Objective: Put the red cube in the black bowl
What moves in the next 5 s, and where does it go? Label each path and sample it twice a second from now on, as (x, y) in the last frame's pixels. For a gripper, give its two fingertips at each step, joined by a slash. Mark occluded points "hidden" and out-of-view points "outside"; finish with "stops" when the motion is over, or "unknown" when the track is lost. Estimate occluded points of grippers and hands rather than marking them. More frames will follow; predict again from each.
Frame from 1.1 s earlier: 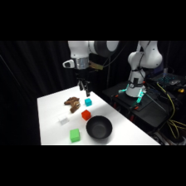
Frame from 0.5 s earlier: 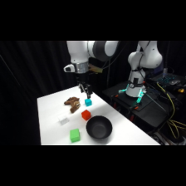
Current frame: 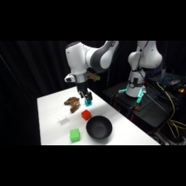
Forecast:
red cube: (86, 115) (86, 115) (86, 115) (86, 115) (86, 115) (85, 115) (85, 113) (88, 108) (101, 116) (103, 121) (102, 125)
gripper: (82, 98)/(89, 103) (81, 102)/(87, 107) (82, 107)/(89, 112) (84, 111)/(90, 116) (85, 113)/(91, 117) (86, 114)/(90, 117) (85, 111)/(89, 115) (88, 106)/(92, 110) (100, 113)/(106, 117) (103, 118)/(110, 123) (97, 118)/(106, 125)

